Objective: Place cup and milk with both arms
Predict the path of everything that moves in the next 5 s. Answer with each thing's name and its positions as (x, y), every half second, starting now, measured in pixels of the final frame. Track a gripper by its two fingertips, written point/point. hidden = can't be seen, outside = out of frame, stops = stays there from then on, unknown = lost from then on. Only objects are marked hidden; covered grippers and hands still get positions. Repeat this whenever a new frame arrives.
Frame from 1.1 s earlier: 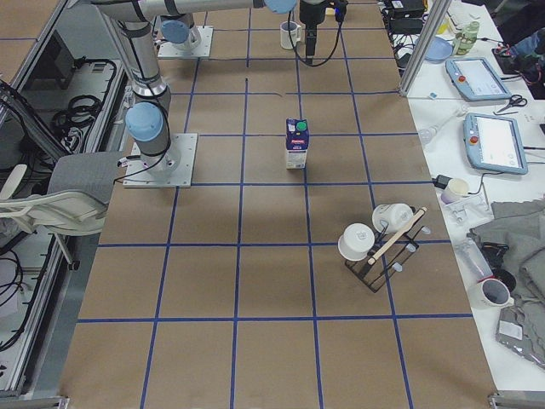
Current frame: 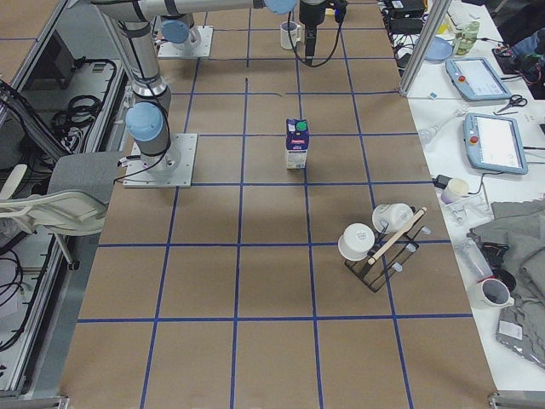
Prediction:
left gripper: outside outside outside outside outside outside outside (293, 29)/(292, 26) (297, 33)/(295, 30) (302, 37)/(298, 35) (303, 44)/(298, 41)
right gripper: (309, 65)/(309, 59) (309, 65)/(309, 59) (309, 65)/(309, 59) (310, 80)/(310, 73) (311, 99)/(310, 92) (313, 118)/(311, 111) (308, 130)/(304, 122) (305, 138)/(299, 130) stops

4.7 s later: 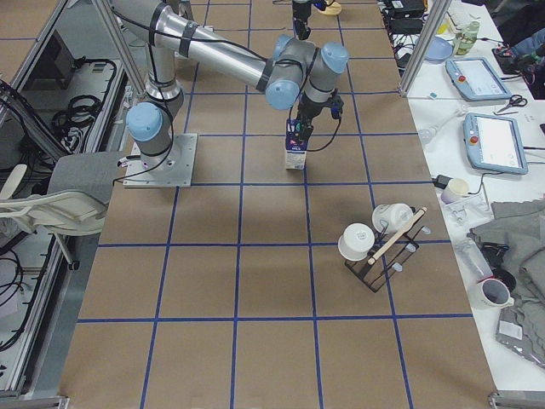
blue and white milk carton: (296, 144) (299, 140) (302, 137) (301, 120) (297, 89) (296, 84) stops
left gripper: (304, 39)/(299, 37) (302, 47)/(297, 44) (300, 55)/(295, 52) (299, 59)/(294, 56) outside outside outside outside outside outside outside
right gripper: (303, 141)/(299, 133) (305, 135)/(301, 127) (307, 129)/(304, 121) (306, 111)/(303, 103) (301, 79)/(299, 72) (300, 74)/(299, 67) (300, 74)/(300, 67) (301, 68)/(301, 62) (305, 58)/(305, 51) (311, 62)/(311, 55) (318, 66)/(317, 59)

